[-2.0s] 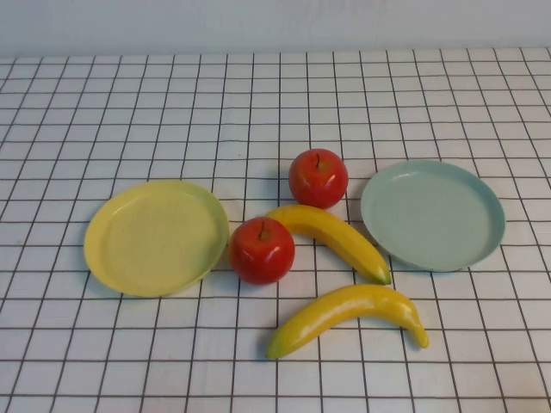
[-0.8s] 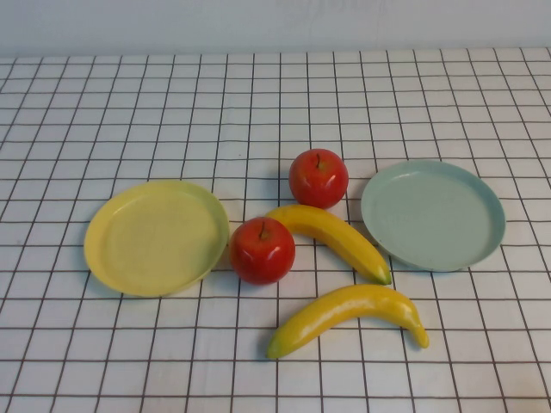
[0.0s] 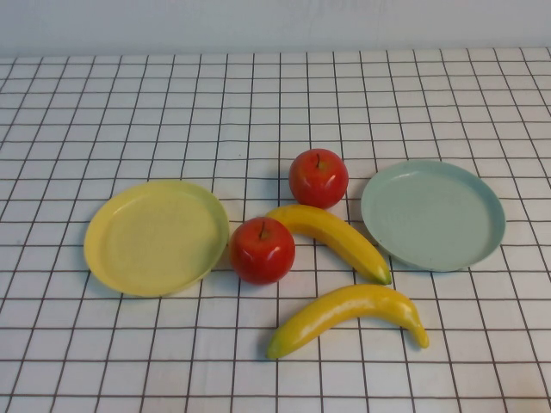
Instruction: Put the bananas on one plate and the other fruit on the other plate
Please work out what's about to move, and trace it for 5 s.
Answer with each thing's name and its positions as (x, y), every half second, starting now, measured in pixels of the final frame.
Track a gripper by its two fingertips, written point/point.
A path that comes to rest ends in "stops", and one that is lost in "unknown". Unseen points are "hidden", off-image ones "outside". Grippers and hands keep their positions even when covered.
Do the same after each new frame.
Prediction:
red apple: (262, 250) (262, 250) (262, 250) (262, 250) (262, 250) (262, 250) (262, 250) (252, 240) (196, 198) (129, 211) (123, 221)
robot's left gripper: outside outside outside (15, 270)/(15, 270) (147, 246)/(202, 274) (231, 215)/(277, 249) (248, 224)/(289, 259) (253, 223)/(290, 253) (223, 156)/(266, 186) (97, 190)/(145, 204) (101, 201)/(148, 212)

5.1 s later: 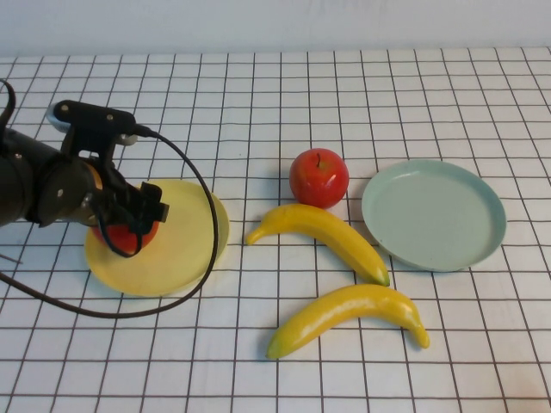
red apple: (125, 221) (127, 218) (122, 222) (118, 250) (123, 250) (122, 248) (121, 247) (127, 242) stops
red apple: (319, 178) (319, 178) (319, 178) (319, 178) (319, 177) (319, 176) (319, 176) (322, 171) (323, 171) (266, 181) (210, 191)
robot's left gripper: (103, 200)/(149, 211) (105, 196)/(151, 207) (98, 199)/(151, 212) (82, 166)/(140, 177) (211, 139)/(263, 158) (295, 142)/(342, 161) (306, 154)/(352, 173) (311, 153)/(355, 171) (314, 154)/(354, 170) (290, 123)/(331, 143) (191, 161)/(236, 176)

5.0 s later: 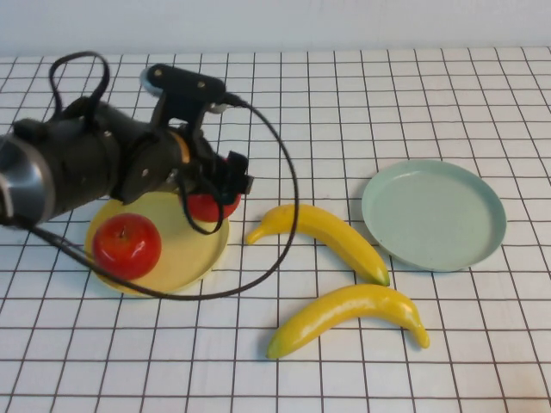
red apple: (127, 246) (116, 245) (113, 249) stops
red apple: (210, 191) (172, 206) (169, 210) (170, 211) (185, 228) (176, 222) (179, 224) (184, 226) stops
robot's left gripper: (191, 161)/(236, 176) (153, 181)/(198, 191) (149, 185)/(195, 195) (148, 187)/(199, 198) (138, 136)/(194, 152) (114, 136)/(117, 136) outside outside outside outside outside

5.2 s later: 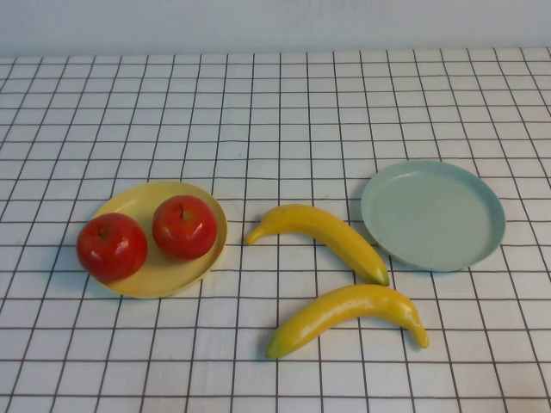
yellow banana: (348, 312) (348, 312) (348, 312) (348, 312) (348, 312) (348, 312) (365, 288) (413, 231) (468, 199) (455, 208) (455, 208)
robot's right gripper: outside outside outside outside (385, 312)/(398, 256) (336, 330)/(327, 277) (323, 315)/(319, 288) (411, 214)/(425, 192) (447, 192)/(472, 176) (368, 161)/(393, 139) (312, 237)/(331, 213)

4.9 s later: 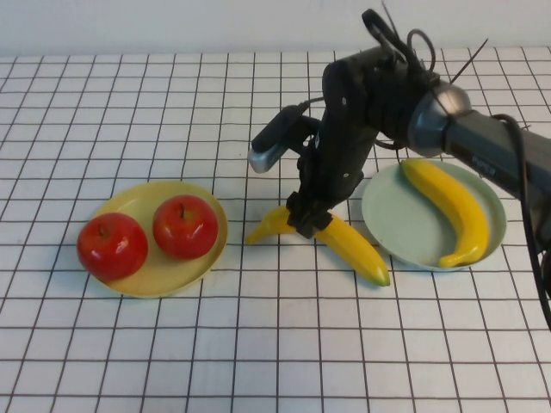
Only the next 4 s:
yellow banana: (324, 236) (340, 211) (387, 185) (422, 204) (419, 212) stops
robot's right gripper: (305, 229)/(324, 205) (320, 236)/(334, 219) (397, 170)/(419, 159) (406, 220)/(437, 210) (402, 129)/(407, 127) (530, 139)/(530, 139) outside outside outside

